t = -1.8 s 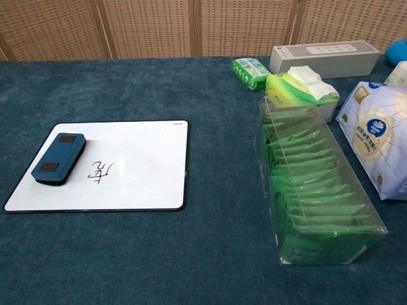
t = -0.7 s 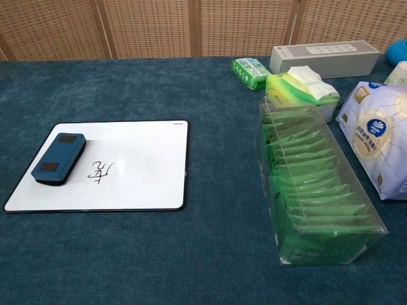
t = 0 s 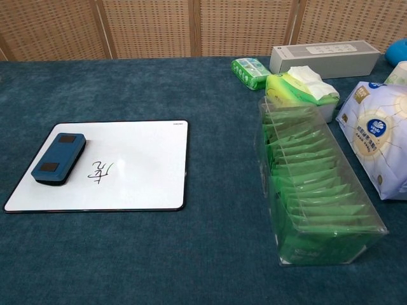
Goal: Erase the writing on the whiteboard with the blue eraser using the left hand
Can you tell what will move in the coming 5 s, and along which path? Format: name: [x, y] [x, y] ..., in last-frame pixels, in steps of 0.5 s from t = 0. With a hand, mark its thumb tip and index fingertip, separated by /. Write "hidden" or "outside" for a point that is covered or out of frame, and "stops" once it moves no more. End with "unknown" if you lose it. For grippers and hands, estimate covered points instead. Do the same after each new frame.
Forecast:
blue eraser: [59, 159] [59, 159] [59, 159] [62, 158] [71, 156] [73, 152] [74, 149] [75, 148] [75, 148] [75, 148] [79, 138]
left robot hand: outside [1, 154]/[45, 98] [24, 166]/[69, 116] [42, 164]/[90, 116] [63, 170]/[110, 119] [67, 163]/[102, 128] [67, 157]/[94, 133] [60, 159]/[89, 128] [64, 160]/[92, 130] [69, 159]/[93, 135] [74, 149]/[94, 126]

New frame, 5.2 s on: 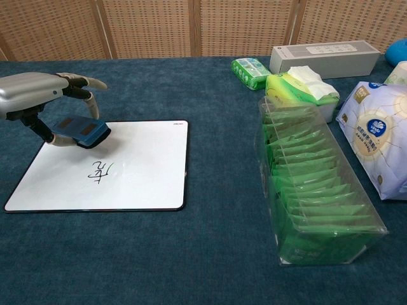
blue eraser: [81, 132] [83, 135] [90, 151] [100, 165] [101, 170] [90, 157] [100, 166] [100, 171] [92, 158] [91, 154] [101, 164]
left robot hand: [76, 142]/[96, 118] [78, 146]/[99, 122] [82, 163]/[106, 140] [92, 178]/[118, 155] [93, 184]/[119, 161] [83, 169]/[108, 148] [91, 179]/[119, 157] [91, 184]/[119, 162] [83, 171]/[109, 149] [83, 166]/[109, 145] [92, 178]/[120, 155]

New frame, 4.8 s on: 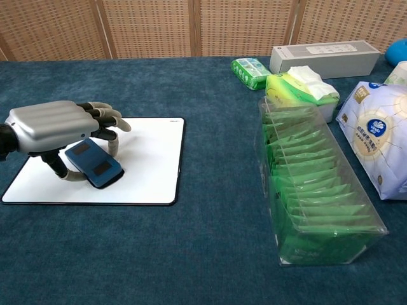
blue eraser: [94, 163] [112, 166] [101, 150] [97, 150] [111, 165] [114, 156] [99, 149] [104, 160] [99, 154] [100, 156] [112, 160]
left robot hand: [86, 177]/[113, 155] [101, 179]/[130, 156] [93, 162]/[118, 140] [90, 161]/[114, 141] [102, 177]/[128, 156] [105, 169]/[132, 146] [91, 160]/[116, 139] [95, 171]/[121, 151] [90, 165]/[116, 144] [92, 168]/[118, 148] [102, 172]/[129, 150]

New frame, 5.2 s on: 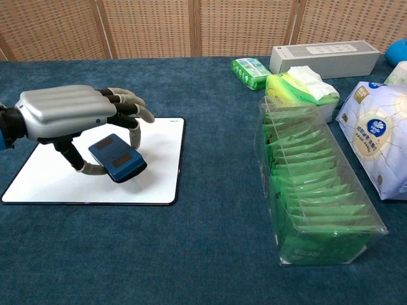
blue eraser: [118, 158] [94, 149] [85, 170] [97, 166] [76, 137] [63, 128] [102, 145] [110, 156] [125, 161] [108, 139] [110, 156]
left robot hand: [107, 170]/[135, 148] [85, 161]/[111, 140] [75, 182]/[104, 161] [84, 179]/[115, 154] [64, 150]/[93, 122] [53, 140]/[80, 113] [94, 156]/[118, 133] [104, 168]/[127, 147] [115, 173]/[141, 151] [101, 149]/[123, 128] [102, 167]/[127, 146]

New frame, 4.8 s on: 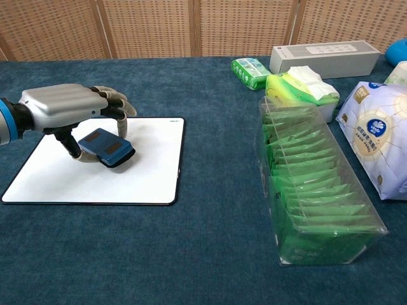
blue eraser: [106, 148] [114, 165] [119, 159] [119, 144] [93, 152] [91, 170] [95, 155] [74, 117] [0, 116] hidden [58, 136]
left robot hand: [99, 158]/[122, 138] [105, 177]/[132, 156] [109, 171]/[137, 150] [109, 156]/[136, 133] [85, 164]/[110, 143] [82, 182]/[110, 161] [85, 168]/[113, 143] [64, 131]/[90, 101] [0, 130]/[6, 100] outside [51, 147]/[74, 122]

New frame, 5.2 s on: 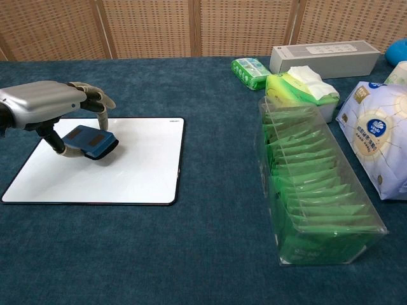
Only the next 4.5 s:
blue eraser: [90, 142] [100, 148] [105, 155] [108, 160] [116, 164] [82, 135] [3, 125] hidden [15, 175] [16, 175]
left robot hand: [83, 152]/[104, 130] [95, 159]/[116, 138] [98, 167]/[121, 147] [101, 175]/[126, 153] [107, 179]/[134, 154] [72, 150]/[99, 120] [0, 138]/[17, 108] outside outside outside

